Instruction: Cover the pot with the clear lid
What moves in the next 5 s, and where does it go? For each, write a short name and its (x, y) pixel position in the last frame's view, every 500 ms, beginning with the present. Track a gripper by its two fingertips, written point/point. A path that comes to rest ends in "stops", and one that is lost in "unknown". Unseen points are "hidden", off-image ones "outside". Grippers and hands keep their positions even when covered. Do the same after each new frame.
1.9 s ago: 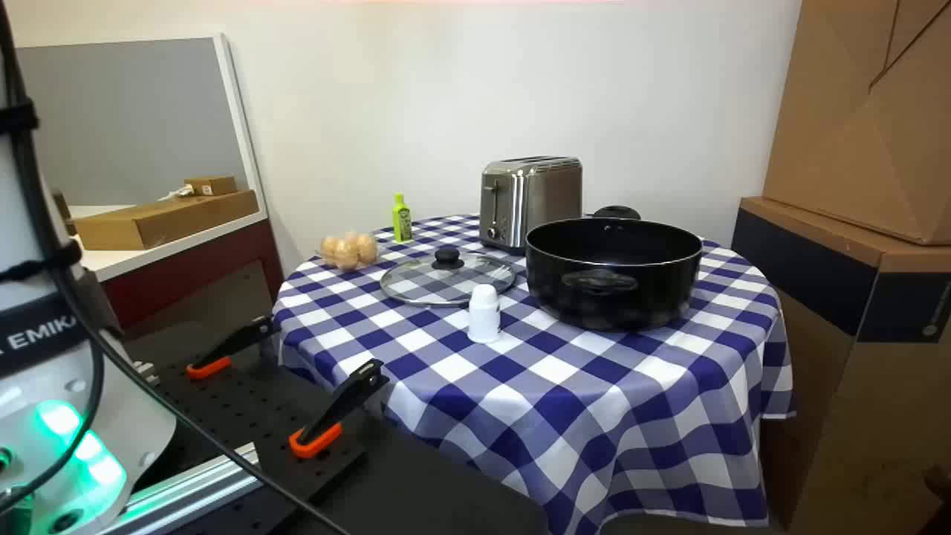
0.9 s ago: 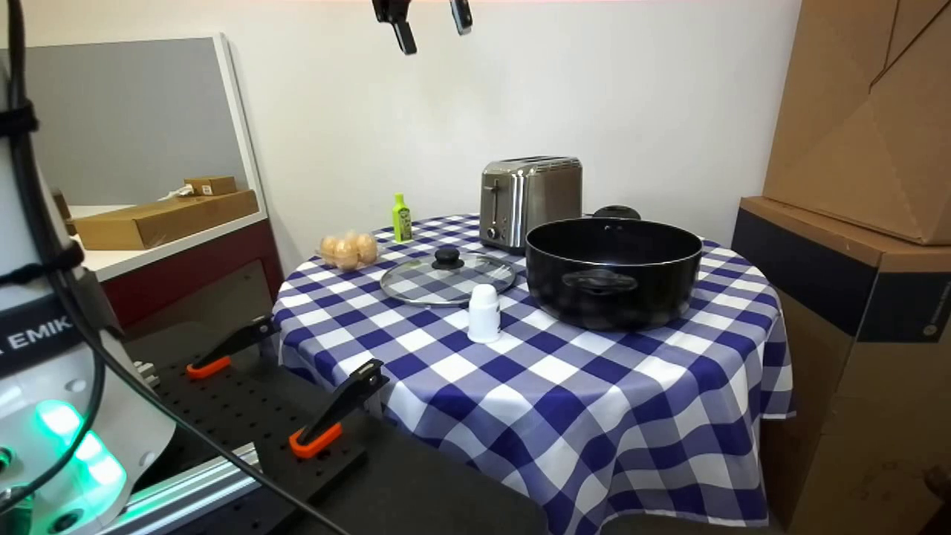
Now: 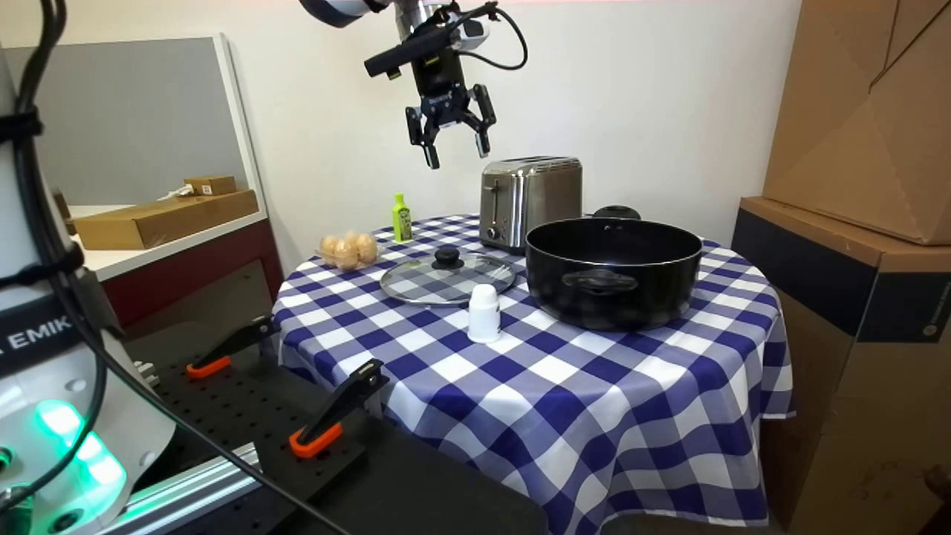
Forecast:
clear glass lid with black knob: (447, 278) (447, 278) (447, 278) (447, 278) (449, 278) (451, 278) (453, 276) (459, 248) (455, 201) (502, 158) (550, 116)
gripper: (484, 158)/(439, 169) (477, 189)/(433, 201) (479, 211)/(436, 221) (475, 229)/(432, 237) (473, 244)/(430, 252) (465, 257)/(438, 262) (465, 257)/(442, 261) (475, 226)/(451, 230) (469, 178)/(444, 184) (491, 117)/(464, 126) (567, 84)/(534, 94)

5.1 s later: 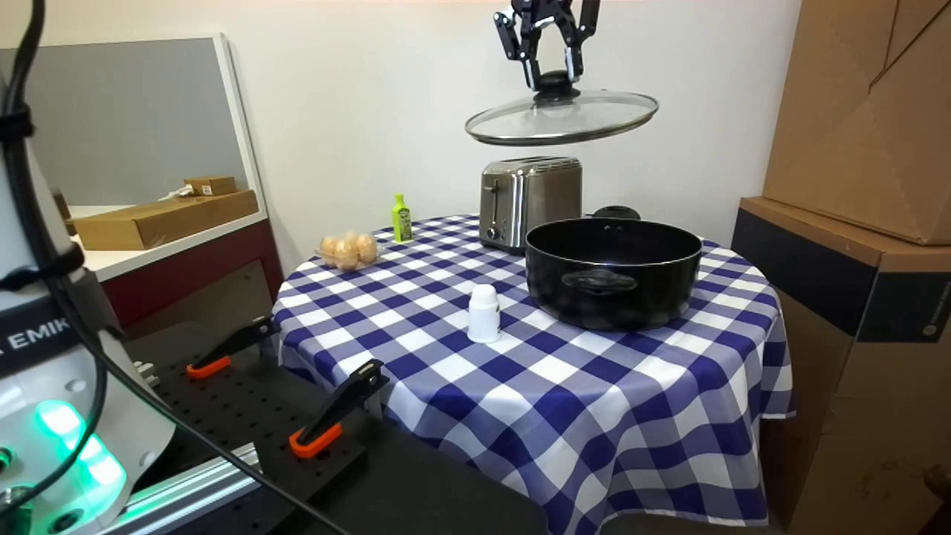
clear glass lid with black knob: (562, 114) (597, 131) (599, 167) (593, 208) (598, 227) (605, 230) stops
gripper: (575, 83)/(543, 93) (612, 99)/(579, 109) (611, 141)/(581, 147) (607, 182)/(577, 186) (612, 201)/(582, 204) (620, 205)/(590, 208) (632, 210)/(601, 212) (632, 200)/(602, 203) (627, 207)/(597, 209) stops

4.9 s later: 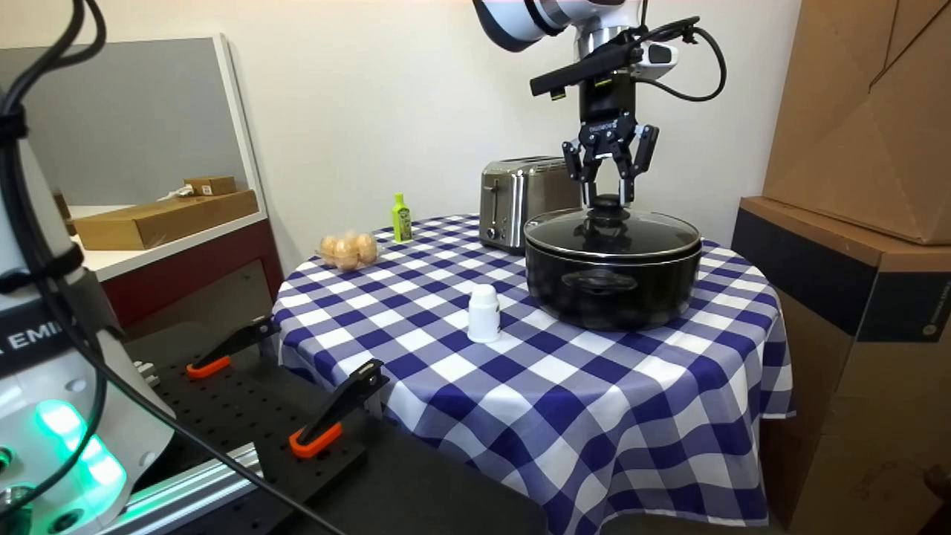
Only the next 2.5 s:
gripper: (625, 208)/(596, 210) (626, 211)/(595, 213) (628, 214)/(594, 216) (637, 187)/(580, 193) (575, 122)/(526, 134) (506, 90)/(463, 105)

